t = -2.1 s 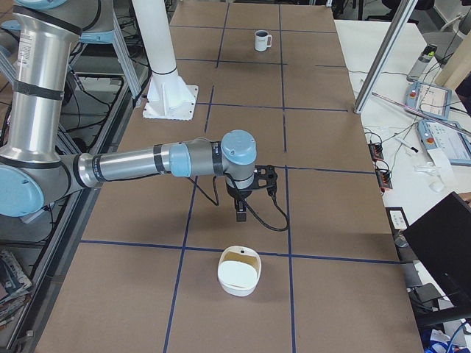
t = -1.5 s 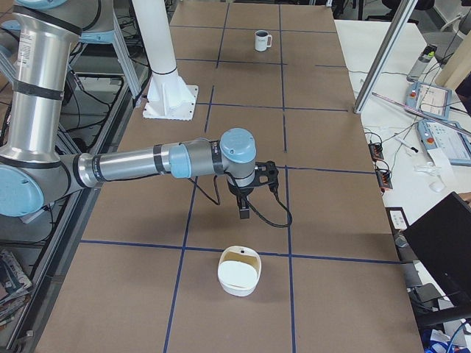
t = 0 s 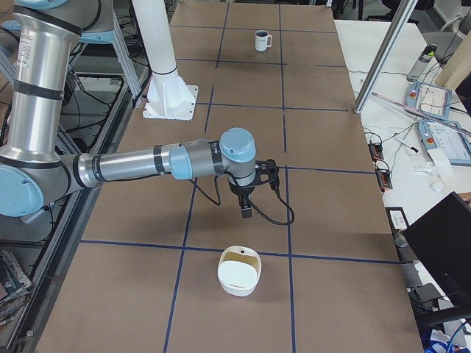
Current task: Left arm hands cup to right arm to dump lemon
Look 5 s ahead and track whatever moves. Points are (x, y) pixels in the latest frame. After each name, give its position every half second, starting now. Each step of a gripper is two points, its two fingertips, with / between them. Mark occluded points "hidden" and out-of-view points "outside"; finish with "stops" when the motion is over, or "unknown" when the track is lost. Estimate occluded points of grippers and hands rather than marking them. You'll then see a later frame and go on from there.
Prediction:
white mug: (262, 40) (262, 40) (262, 40) (262, 40) (262, 41) (262, 41) (263, 43) (268, 51) (271, 60) (271, 71) (272, 80)
robot's left gripper: outside outside (259, 0)/(259, 5) (258, 14)/(258, 20) (257, 26)/(256, 32) (258, 30)/(258, 37) (258, 38)/(258, 44) (261, 46)/(261, 46) (266, 61)/(266, 61) (263, 72)/(263, 72) (268, 80)/(269, 80)
robot's right gripper: (243, 190)/(247, 214) (242, 189)/(246, 213) (242, 187)/(246, 210) (242, 181)/(248, 204) (242, 180)/(249, 202) (243, 179)/(250, 201) (242, 179)/(249, 201) (243, 171)/(250, 192) (255, 146)/(262, 164) (259, 121)/(267, 136) (254, 103)/(263, 114)

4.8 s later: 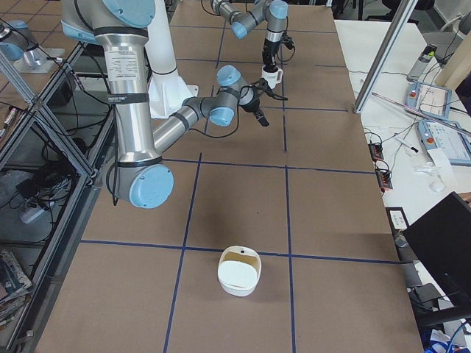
white mug: (271, 77) (274, 85) (269, 87) (264, 88) (259, 89) (256, 88) (253, 88) (252, 88) (250, 88) (249, 88) (251, 94)
robot's left gripper: (266, 77)/(266, 77) (269, 82)/(269, 82) (261, 87)/(262, 87) (256, 88)/(256, 89) (254, 87)/(254, 87) (252, 87)/(252, 87) (247, 85)/(247, 86) (244, 85)/(244, 85) (242, 85)/(242, 85) (241, 79)/(243, 82) (246, 64)/(250, 69)
robot's right gripper: (258, 110)/(266, 122) (247, 95)/(255, 104) (244, 89)/(250, 97) (245, 88)/(251, 97) (245, 88)/(251, 97) (245, 88)/(251, 97) (245, 88)/(251, 97) (244, 88)/(250, 97) (245, 88)/(250, 97) (246, 89)/(251, 97) (249, 96)/(254, 105)

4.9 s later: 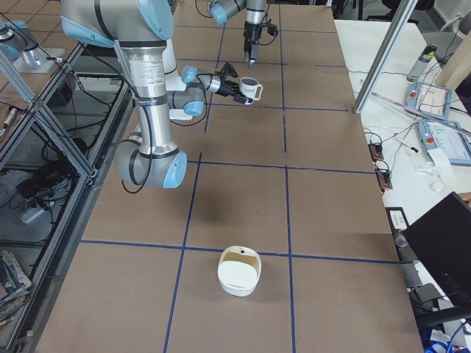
white mug: (249, 90) (264, 115) (264, 156) (258, 191) (245, 221) (246, 232) (254, 231) (251, 237) (249, 238) (252, 226) (265, 203)
robot's right gripper: (248, 94)/(252, 103) (260, 116)/(264, 128) (261, 152)/(264, 169) (251, 197)/(252, 220) (244, 215)/(236, 237) (249, 213)/(235, 228) (266, 219)/(252, 226) (261, 232)/(248, 231) (262, 232)/(249, 227) (264, 219)/(252, 215) (273, 200)/(259, 200)

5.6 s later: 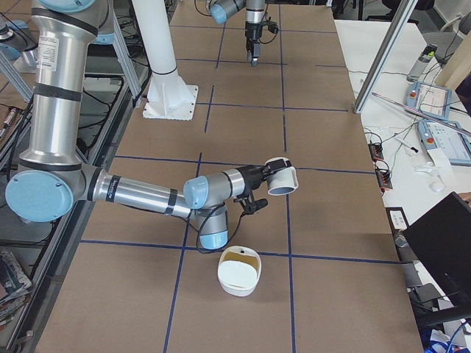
white mug: (281, 176) (286, 154) (291, 131) (286, 112) (274, 97) (265, 87) (263, 85) (263, 83) (262, 82) (264, 78) (271, 68)
robot's left gripper: (249, 63)/(253, 68) (251, 63)/(255, 68) (254, 61)/(258, 66) (257, 59)/(262, 64) (260, 60)/(265, 65) (260, 63)/(267, 69) (253, 69)/(260, 76) (253, 71)/(259, 77) (255, 75)/(257, 77) (258, 72)/(258, 73) (266, 60)/(267, 60)
robot's right gripper: (289, 166)/(275, 174) (297, 143)/(289, 161) (295, 123)/(293, 143) (283, 105)/(283, 122) (270, 92)/(271, 106) (263, 89)/(266, 99) (262, 86)/(266, 94) (262, 85)/(266, 93) (260, 84)/(265, 92) (256, 85)/(261, 93) (249, 89)/(254, 96)

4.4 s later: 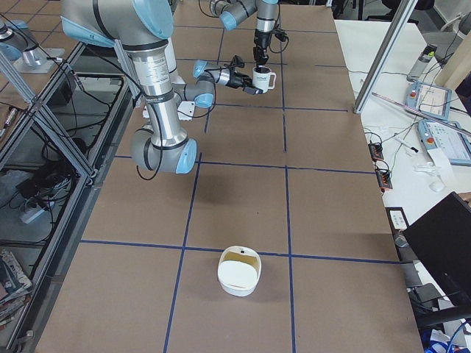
white mug: (262, 80) (269, 71) (269, 58) (266, 46) (263, 38) (258, 38) (256, 38) stops
robot's left gripper: (257, 74)/(257, 74) (264, 63)/(265, 64) (265, 51)/(266, 51) (264, 41)/(264, 41) (259, 32)/(259, 32) (254, 35)/(254, 35) (249, 29)/(249, 33) (254, 9)/(254, 14) outside/(254, 2) outside outside
robot's right gripper: (258, 84)/(262, 93) (249, 89)/(254, 97) (252, 91)/(258, 100) (267, 102)/(274, 114) (283, 118)/(291, 132) (282, 140)/(288, 157) (278, 149)/(282, 168) (263, 165)/(264, 187) (245, 180)/(245, 203) (236, 189)/(233, 213) (232, 198)/(227, 222)

